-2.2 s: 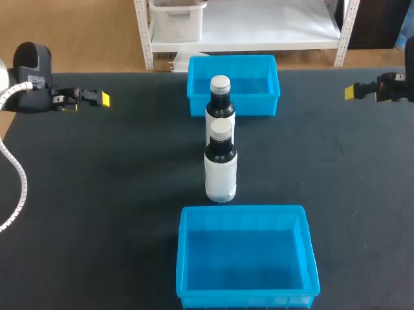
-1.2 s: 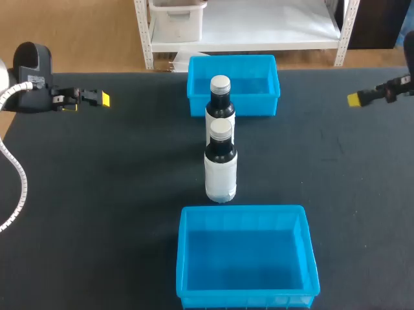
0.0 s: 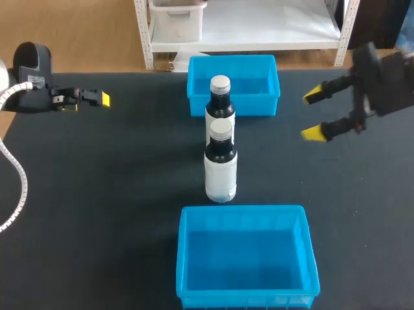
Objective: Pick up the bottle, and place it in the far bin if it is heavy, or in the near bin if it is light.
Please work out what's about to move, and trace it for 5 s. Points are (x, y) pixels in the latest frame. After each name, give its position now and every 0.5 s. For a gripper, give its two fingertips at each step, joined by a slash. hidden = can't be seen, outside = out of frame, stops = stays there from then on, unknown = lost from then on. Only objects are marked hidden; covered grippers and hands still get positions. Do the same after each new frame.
dark bottle with white label and cap: (221, 163) (221, 163) (221, 163) (221, 163) (221, 163) (221, 163) (221, 161) (224, 149) (226, 138) (226, 144) (220, 179)
robot's right gripper: (301, 135)/(303, 103) (259, 156)/(263, 122) (234, 159)/(236, 127) (221, 161)/(223, 129) (213, 160)/(214, 128) (213, 159)/(214, 131) (213, 152)/(214, 137) (213, 147)/(214, 133) (218, 121)/(219, 104) (220, 133)/(219, 112) (209, 179)/(207, 157)

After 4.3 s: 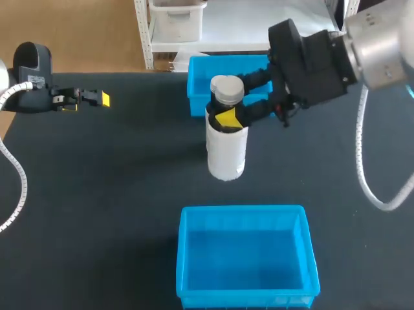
dark bottle with white label and cap: (228, 130) (222, 165) (217, 200) (213, 228) (212, 229) (212, 227) (211, 226) (209, 226) (210, 229) stops
robot's right gripper: (218, 118)/(219, 99) (215, 163)/(213, 142) (206, 196)/(203, 174) (203, 217)/(199, 197) (202, 221)/(198, 202) (204, 216)/(200, 198) (203, 215)/(199, 197) (200, 215)/(197, 197) (204, 225)/(196, 187) (242, 205)/(236, 168) (283, 157)/(282, 124)

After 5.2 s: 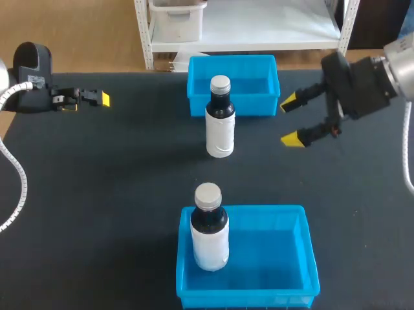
dark bottle with white label and cap: (220, 119) (220, 119) (220, 119) (220, 119) (220, 119) (220, 119) (220, 119) (228, 109) (235, 99) (241, 88) (238, 72)
robot's right gripper: (284, 141)/(283, 110) (259, 116)/(258, 89) (235, 109)/(234, 84) (222, 111)/(220, 86) (215, 111)/(214, 87) (214, 111)/(213, 88) (213, 105)/(212, 94) (214, 101)/(213, 90) (223, 82)/(221, 70) (236, 76)/(236, 62) (241, 70)/(241, 57)

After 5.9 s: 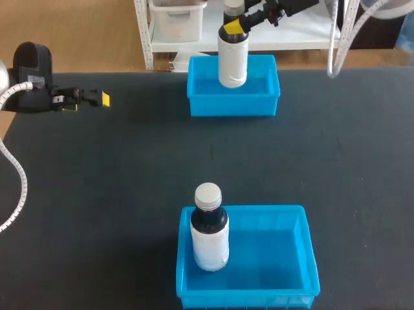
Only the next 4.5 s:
dark bottle with white label and cap: (233, 43) (219, 46) (213, 54) (209, 60) (209, 64) stops
robot's right gripper: (225, 29)/(225, 17) (209, 32)/(209, 21) (205, 41)/(207, 30) (200, 47)/(202, 36) (200, 50)/(203, 39) (200, 52)/(202, 42) (200, 54)/(203, 44) (201, 59)/(207, 39) (230, 58)/(233, 39) (262, 50)/(265, 33)

